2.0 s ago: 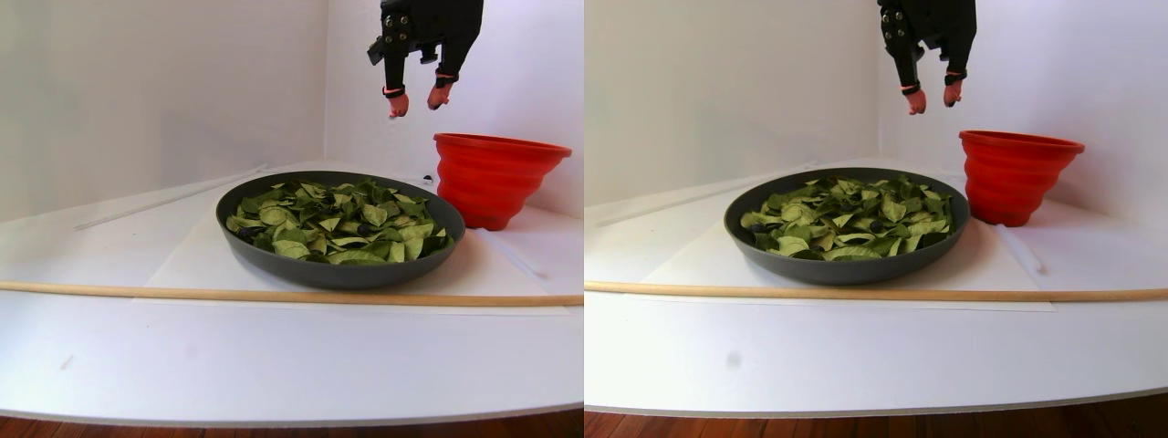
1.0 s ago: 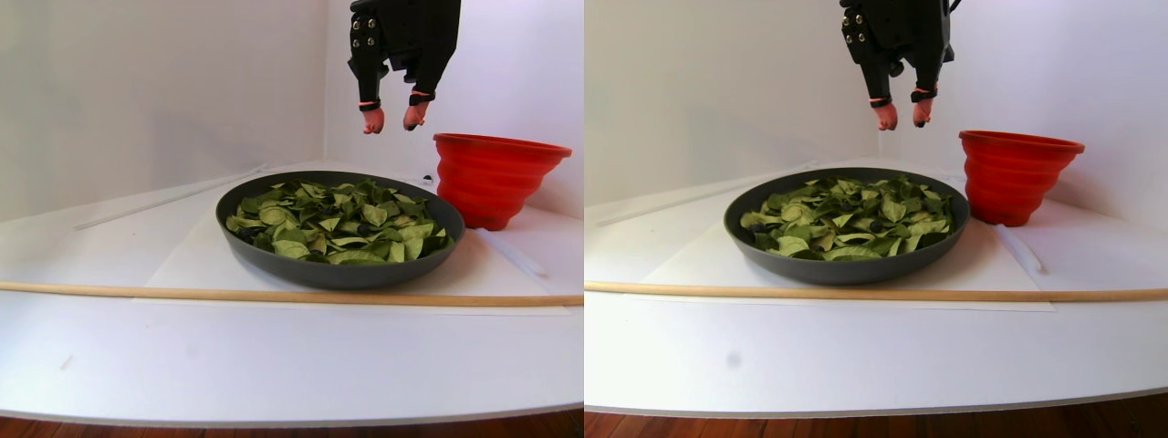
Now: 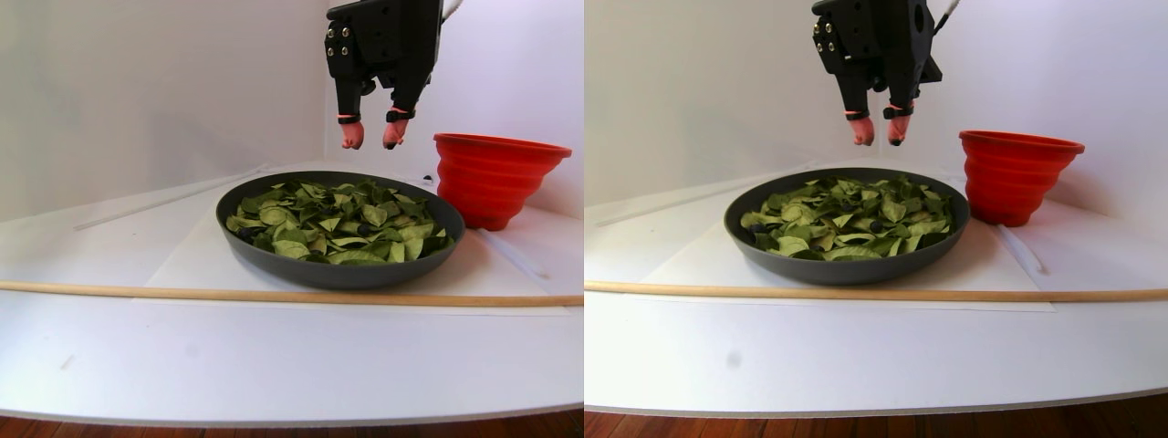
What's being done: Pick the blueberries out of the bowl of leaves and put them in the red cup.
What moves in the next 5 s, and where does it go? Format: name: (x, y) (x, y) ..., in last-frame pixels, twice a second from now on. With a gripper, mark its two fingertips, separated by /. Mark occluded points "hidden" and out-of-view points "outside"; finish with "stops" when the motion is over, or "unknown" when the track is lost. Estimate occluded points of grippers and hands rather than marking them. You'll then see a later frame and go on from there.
black gripper with pink fingertips: (350, 148)/(392, 146) (349, 160)/(389, 160) (349, 183)/(389, 184) (351, 211)/(391, 215) (352, 220)/(391, 224) (351, 220)/(387, 225) (349, 224)/(383, 230) stops

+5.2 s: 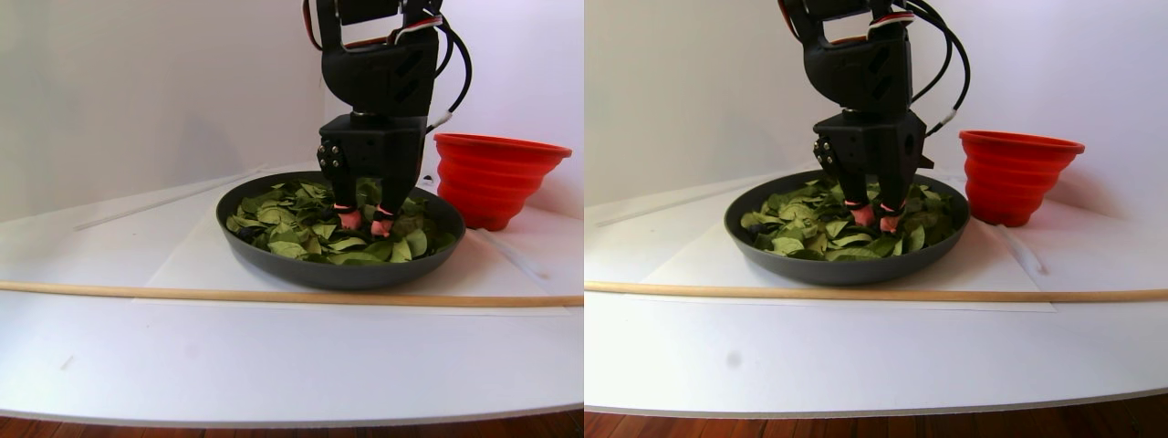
dark blueberry: (365, 232) (368, 214) (370, 195) (378, 177) (402, 158) (421, 146) (437, 131) (458, 113) (480, 109) (493, 113) hidden
black gripper with pink fingertips: (350, 228)/(380, 235) (354, 211)/(382, 216) (357, 194)/(385, 196) (365, 177)/(392, 176) (390, 160)/(415, 156) (407, 148)/(433, 143) (423, 134)/(450, 130) (444, 117)/(470, 110) (465, 114)/(493, 107) (475, 120)/(508, 112) (471, 122)/(511, 113)

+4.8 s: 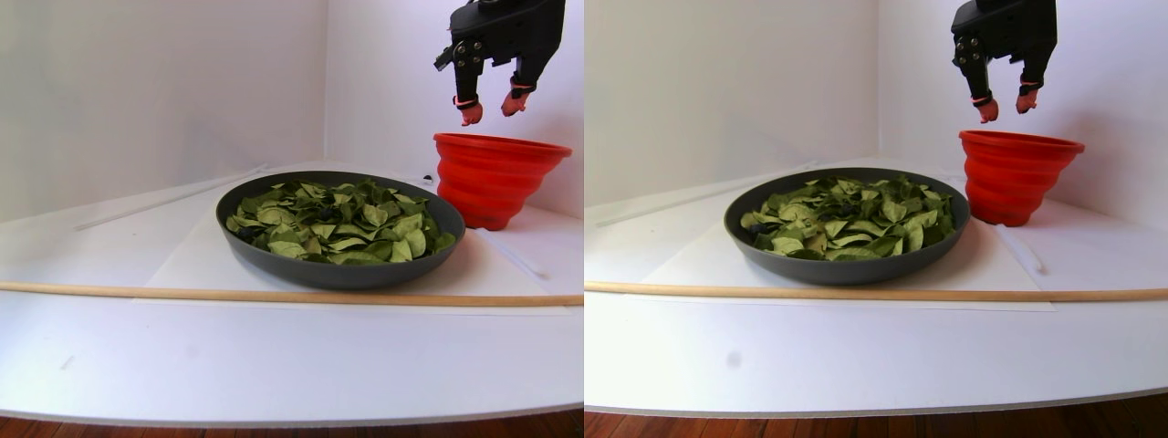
black gripper with pink fingertips: (471, 122)/(511, 113) (466, 122)/(506, 113) (450, 123)/(489, 115) (424, 128)/(462, 121) (395, 134)/(431, 128) (373, 138)/(410, 133) (353, 141)/(390, 137) (334, 144)/(370, 141) (322, 152)/(358, 150) (312, 156)/(349, 154) (309, 169)/(345, 168)

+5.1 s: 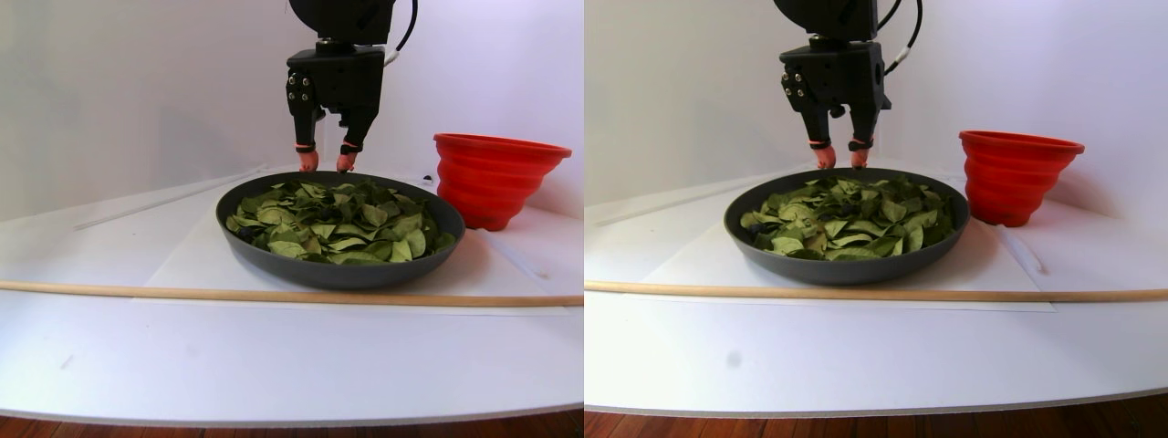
black gripper with pink fingertips: (308, 172)/(345, 172) (307, 189)/(344, 192) (307, 204)/(343, 207) (308, 208)/(342, 210) (307, 211)/(341, 214) (310, 212)/(343, 217) stops

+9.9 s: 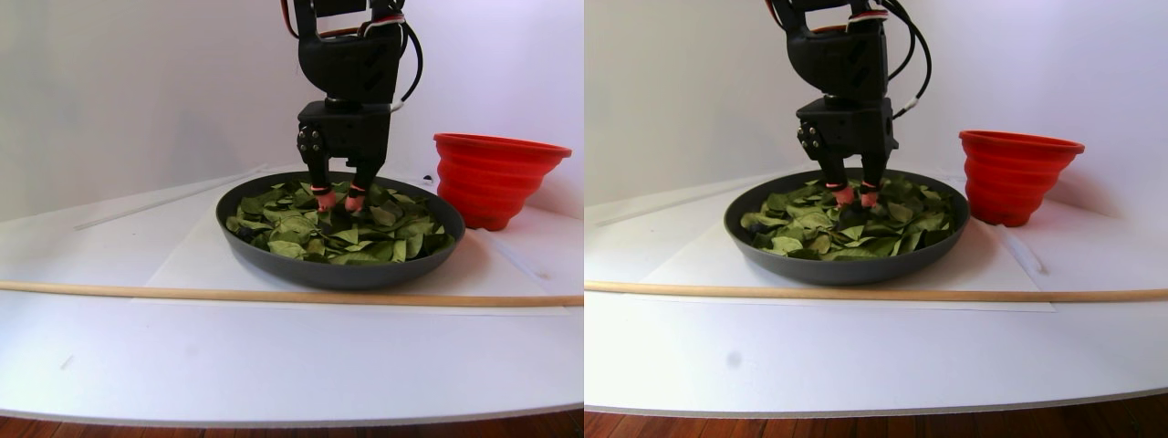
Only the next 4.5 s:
dark blueberry: (341, 208) (341, 193) (356, 177) (372, 170) (392, 144) (418, 126) (441, 109) (465, 118) hidden hidden
small green leaf: (332, 214) (334, 199) (347, 184) (363, 175) (383, 151) (409, 133) (433, 117) (454, 123) (460, 132) (456, 134)
black gripper with pink fingertips: (327, 210)/(354, 212) (328, 195)/(354, 195) (343, 179)/(367, 177) (360, 170)/(385, 168) (380, 146)/(403, 142) (405, 128)/(429, 122) (429, 112)/(452, 105) (451, 120)/(477, 114) (458, 131)/(489, 125) (454, 133)/(492, 126)

